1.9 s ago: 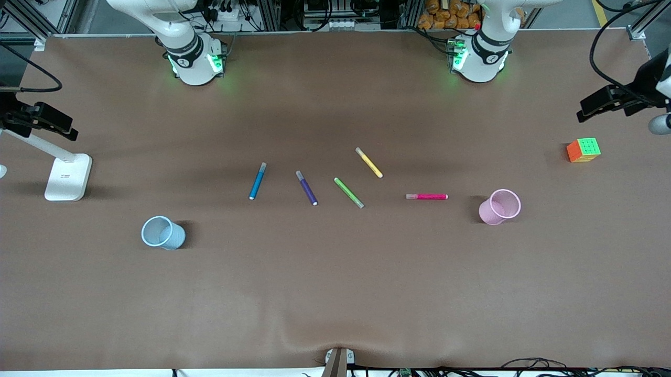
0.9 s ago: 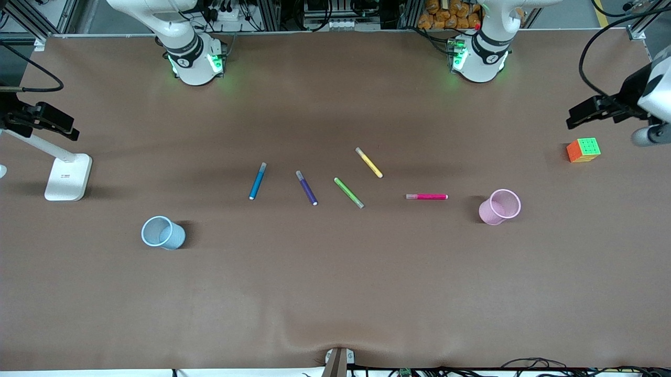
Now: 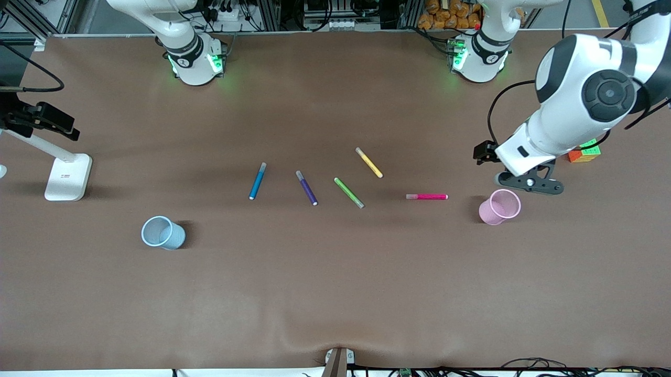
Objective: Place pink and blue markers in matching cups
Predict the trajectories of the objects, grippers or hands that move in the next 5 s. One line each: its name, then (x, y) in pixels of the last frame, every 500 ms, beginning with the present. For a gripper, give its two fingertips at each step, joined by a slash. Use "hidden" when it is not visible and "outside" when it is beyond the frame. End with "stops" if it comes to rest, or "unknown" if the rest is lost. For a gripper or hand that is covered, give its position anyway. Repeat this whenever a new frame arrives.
robot's left gripper: (481, 163)/(517, 169) (471, 162)/(502, 178) (449, 165)/(474, 186) (434, 168)/(453, 190) (424, 173)/(438, 194) (422, 179)/(431, 196) (414, 186)/(420, 200) (415, 188)/(419, 202) stops
robot's right gripper: (34, 134)/(77, 137) (34, 134)/(77, 137) (34, 134)/(77, 137) (34, 134)/(77, 137) (35, 135)/(78, 138) (42, 136)/(85, 138) (62, 139)/(105, 141) (114, 144)/(154, 149) (148, 146)/(187, 151) (190, 145)/(227, 153) (202, 161)/(236, 165)

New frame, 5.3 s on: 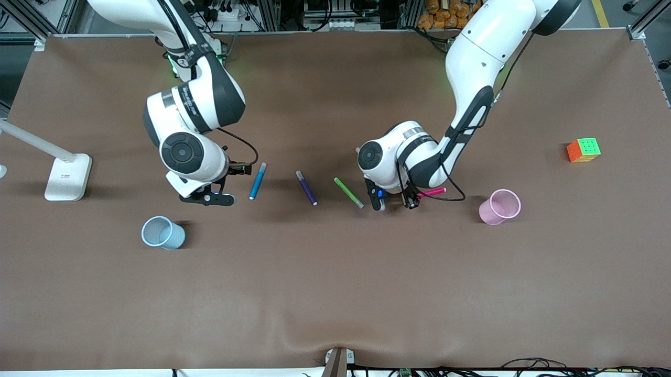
pink marker: (426, 194) (434, 192) (450, 190) hidden hidden hidden (541, 187) (537, 187) stops
robot's left gripper: (415, 194)/(416, 198) (419, 192)/(421, 196) (447, 194)/(451, 198) (492, 197)/(497, 202) (526, 193)/(531, 199) (531, 191)/(534, 197) (523, 190)/(527, 196) (522, 189)/(524, 195) stops
robot's right gripper: (209, 167)/(241, 170) (223, 171)/(252, 174) (239, 169)/(266, 171) (250, 163)/(275, 165) (251, 165)/(275, 167) (256, 166)/(272, 168) (261, 169)/(263, 169) (259, 171)/(262, 171) (260, 172)/(262, 172) stops

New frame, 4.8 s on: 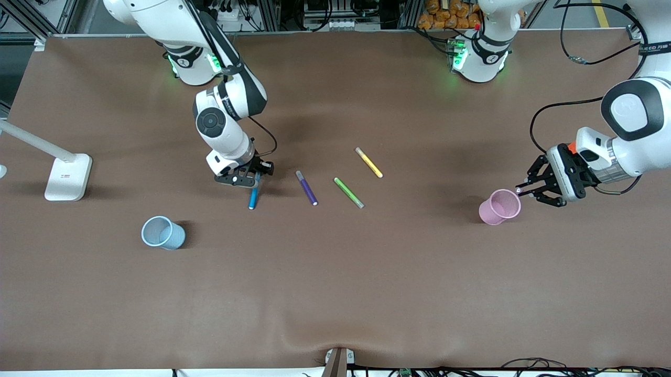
pink marker: (533, 188) (533, 188) (532, 188) (532, 190) (532, 190) (530, 191) (523, 196) (517, 201) (513, 203) (501, 208) (498, 208)
blue marker: (255, 191) (254, 196) (254, 196) (255, 196) (257, 197) (247, 199) (216, 201) (186, 203) (156, 199) (146, 205) hidden
robot's left gripper: (518, 189)/(520, 195) (517, 189)/(520, 195) (517, 189)/(519, 195) (517, 189)/(519, 195) (517, 190)/(519, 195) (517, 190)/(520, 196) (514, 193)/(516, 198) (506, 204)/(508, 209) (502, 204)/(503, 209) (503, 190)/(511, 216) (514, 174)/(531, 204)
robot's right gripper: (259, 174)/(261, 174) (259, 180)/(261, 180) (259, 180)/(261, 181) (259, 180)/(262, 181) (258, 180)/(263, 181) (255, 185)/(259, 186) (225, 191)/(229, 191) (186, 183)/(191, 183) (153, 173)/(159, 174) (131, 180)/(136, 178) (103, 191)/(107, 187)

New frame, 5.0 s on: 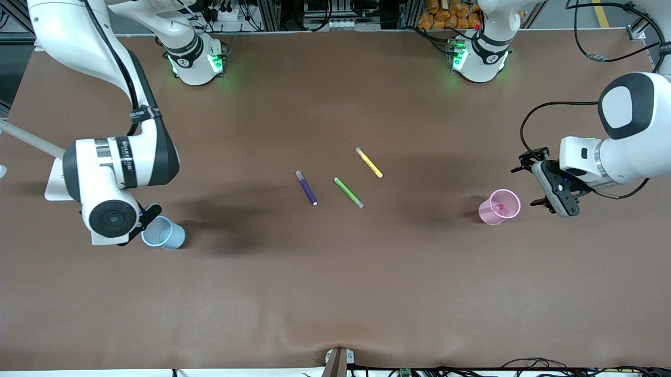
robot's left gripper: (513, 174)/(531, 204) (513, 174)/(539, 199) (515, 175)/(544, 193) (516, 178)/(550, 190) (525, 174)/(560, 180) (532, 165)/(571, 163) (556, 163)/(597, 159) (576, 162)/(618, 156) (581, 149)/(625, 142) (583, 138)/(628, 131) (579, 132)/(624, 125)
robot's right gripper: (102, 192)/(107, 188) (111, 207)/(115, 203) (114, 209)/(118, 205) (122, 217)/(126, 213) (128, 222)/(132, 217) (121, 238)/(141, 215) (122, 245)/(151, 223) (82, 231)/(122, 212) (48, 176)/(91, 167) (41, 135)/(83, 136) (33, 128)/(74, 133)

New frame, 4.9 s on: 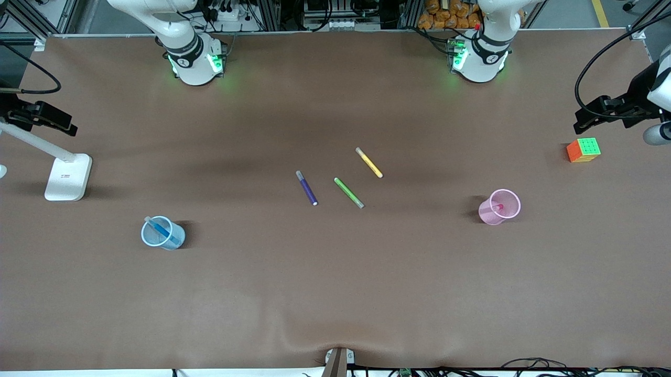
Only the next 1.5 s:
robot's left gripper: (579, 133)/(624, 126) (579, 129)/(623, 121) (572, 115)/(615, 108) (565, 111)/(609, 105)

